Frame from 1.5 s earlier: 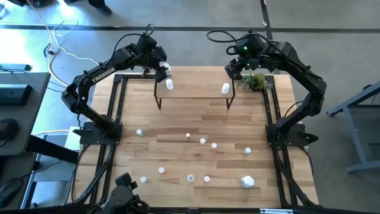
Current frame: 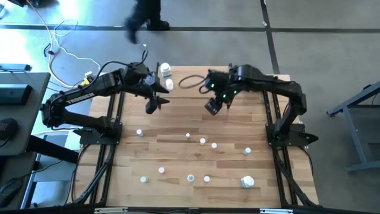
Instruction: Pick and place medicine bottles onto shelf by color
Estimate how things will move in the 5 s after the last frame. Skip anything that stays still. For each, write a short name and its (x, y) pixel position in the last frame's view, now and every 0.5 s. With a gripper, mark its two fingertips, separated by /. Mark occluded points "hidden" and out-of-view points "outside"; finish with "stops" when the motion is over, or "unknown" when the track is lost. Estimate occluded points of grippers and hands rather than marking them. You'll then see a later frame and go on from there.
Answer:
robot's right gripper: (212, 107)/(217, 102) (213, 129)/(218, 123) (210, 141)/(215, 134) (222, 142)/(227, 135) (212, 147)/(217, 141) (213, 149)/(218, 143) (214, 147)/(216, 145) (215, 147)/(218, 144) (211, 137)/(214, 134) (202, 110)/(204, 107) (211, 77)/(213, 75)

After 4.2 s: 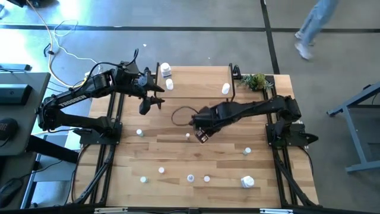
robot's left gripper: (165, 92)/(165, 101) (165, 92)/(165, 101) (164, 91)/(165, 101) (163, 86)/(165, 95) (162, 85)/(165, 94) (162, 85)/(165, 93) (163, 85)/(165, 93) (162, 85)/(165, 94) (154, 94)/(156, 102) (149, 113)/(151, 120) (156, 131)/(155, 140)
robot's right gripper: (207, 128)/(210, 126) (203, 94)/(206, 92) (218, 71)/(220, 69) (225, 69)/(228, 67) (224, 75)/(226, 72) (223, 75)/(226, 72) (223, 75)/(226, 72) (223, 75)/(227, 71) (221, 67)/(225, 63) stops

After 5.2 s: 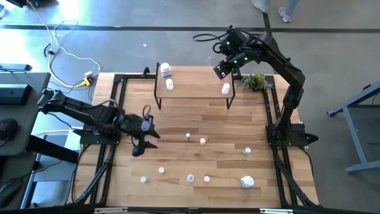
orange bottle with white cap: (161, 171) (161, 171) (161, 171) (161, 171) hidden hidden (170, 148) (170, 120) (170, 84) (174, 68) hidden
robot's left gripper: (160, 139)/(158, 148) (163, 154)/(161, 164) (164, 163)/(161, 172) (165, 165)/(162, 174) (164, 168)/(162, 174) (165, 167)/(164, 171) (172, 152)/(172, 156) (175, 118)/(175, 123) (172, 80)/(174, 84) (176, 65)/(177, 69) (181, 75)/(182, 78)

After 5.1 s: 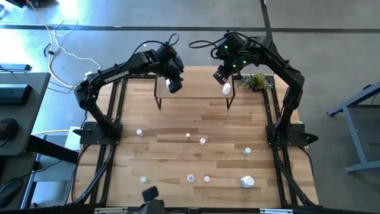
robot's left gripper: (182, 76)/(183, 80) (183, 80)/(184, 83) (182, 79)/(184, 82) (183, 78)/(185, 84) (180, 76)/(182, 84) (173, 95)/(173, 102) (166, 114)/(165, 122) (160, 125)/(159, 133) (155, 126)/(155, 134) stops
robot's right gripper: (219, 73)/(223, 68) (219, 73)/(223, 68) (219, 73)/(223, 68) (218, 75)/(222, 71) (220, 90)/(223, 85) (221, 106)/(225, 102) (211, 123)/(215, 120) (197, 133)/(200, 128) (186, 137)/(188, 129) stops

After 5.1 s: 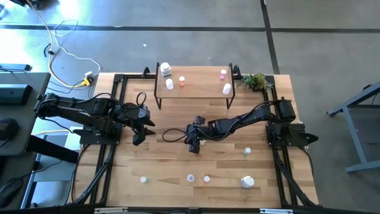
slim vial with white cap: hidden hidden (189, 108) (193, 103) (201, 95) (208, 87) (211, 84) stops
robot's left gripper: (155, 126)/(155, 133) (155, 126)/(155, 134) (155, 125)/(156, 132) (157, 113)/(159, 121) (157, 101)/(160, 108) (156, 97)/(159, 104) (156, 96)/(159, 103) (154, 98)/(158, 104) (149, 100)/(153, 107) (139, 111)/(144, 118) (134, 122)/(140, 127)
robot's right gripper: (186, 139)/(188, 132) (187, 136)/(187, 134) (186, 120)/(187, 118) (196, 86)/(197, 83) (208, 78)/(209, 76) (210, 84)/(211, 82) (211, 85)/(212, 83) (211, 85)/(213, 82) (211, 82)/(213, 79) (211, 77)/(214, 74) (209, 79)/(211, 76)

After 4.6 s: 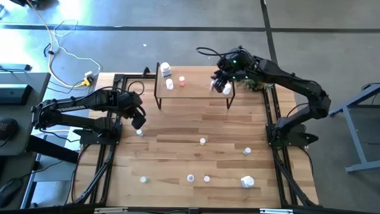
green bottle with white cap: (140, 133) hidden hidden hidden hidden hidden hidden hidden (150, 62) hidden hidden
robot's left gripper: (138, 113)/(143, 119) (134, 124)/(140, 129) (135, 127)/(141, 132) (137, 129)/(143, 134) (136, 130)/(142, 135) (138, 130)/(141, 133) (142, 129)/(144, 132) (145, 108)/(147, 111) (147, 69)/(151, 72) (157, 44)/(160, 47) (170, 57)/(172, 60)
robot's right gripper: (211, 77)/(214, 74) (208, 80)/(211, 76) (208, 80)/(211, 76) (208, 80)/(211, 76) (209, 80)/(211, 77) (209, 80)/(211, 77) (209, 78)/(212, 75) (210, 78)/(213, 74) (209, 76)/(212, 72) (214, 69)/(217, 65) (215, 69)/(218, 66)

